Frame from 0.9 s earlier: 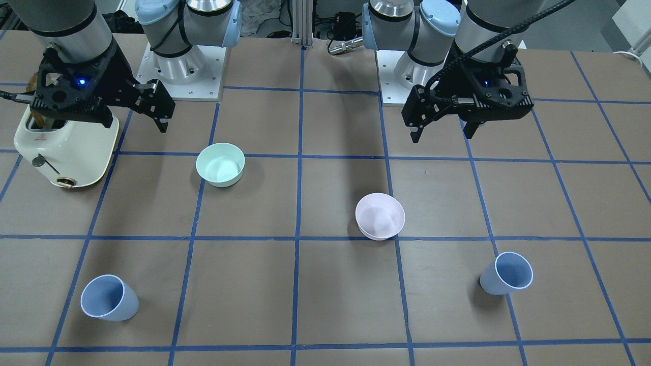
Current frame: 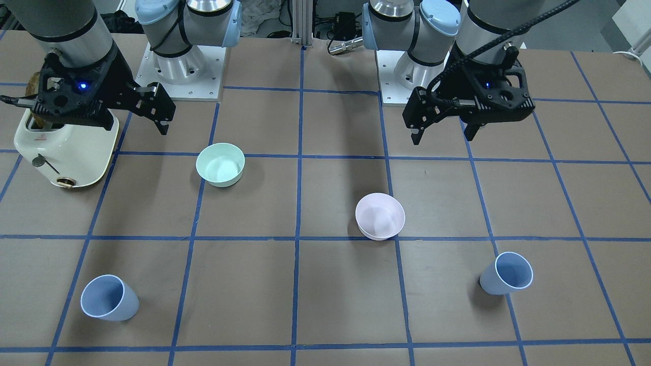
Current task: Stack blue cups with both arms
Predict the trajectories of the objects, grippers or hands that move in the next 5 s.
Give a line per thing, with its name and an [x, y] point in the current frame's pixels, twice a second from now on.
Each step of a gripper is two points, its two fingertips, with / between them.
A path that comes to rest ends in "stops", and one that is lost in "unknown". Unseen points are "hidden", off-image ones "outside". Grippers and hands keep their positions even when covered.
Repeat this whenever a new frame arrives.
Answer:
blue cup: [507, 273] [507, 273] [507, 273] [490, 278] [450, 279] [349, 265] [311, 251] [306, 227] [301, 203] stops
blue cup: [109, 298] [109, 298] [109, 298] [109, 298] [109, 298] [109, 298] [109, 298] [109, 298] [109, 298] [114, 289] [119, 279]
robot's left gripper: [464, 142]/[416, 146] [469, 217]/[425, 219] [509, 267]/[467, 268] [494, 275]/[480, 276] [442, 284]/[440, 284] [328, 278]/[325, 278] [282, 217]/[280, 217] [293, 205]/[282, 205] [337, 193]/[298, 193] [416, 168]/[366, 168] [459, 158]/[409, 161]
robot's right gripper: [164, 131]/[113, 127] [164, 131]/[114, 126] [163, 131]/[112, 127] [162, 132]/[112, 127] [153, 152]/[102, 147] [111, 224]/[57, 220] [91, 299]/[40, 296] [90, 306]/[43, 303] [101, 295]/[56, 292] [100, 293]/[68, 291] [89, 287]/[86, 287]

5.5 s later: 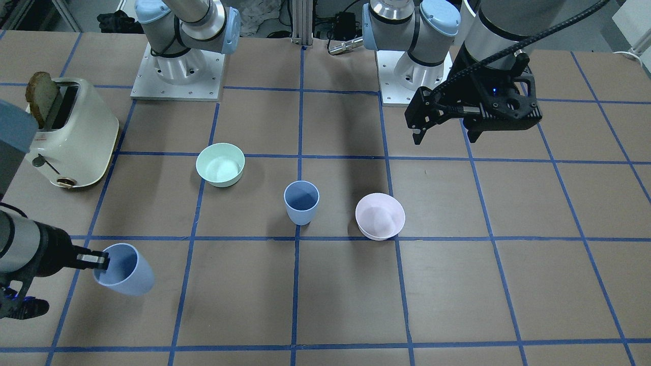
blue cup: [124, 269] [213, 218] [273, 185] [288, 182] [304, 179] [303, 182] [301, 186] stops
robot's right gripper: [105, 265]/[103, 265] [193, 203]/[190, 202] [273, 164]/[271, 163] [289, 164]/[286, 163] [288, 167]/[286, 166] [287, 171]/[285, 171] [298, 181]/[269, 173] [235, 197]/[188, 186] [165, 179]/[111, 175] [148, 156]/[91, 151] [149, 149]/[92, 144]

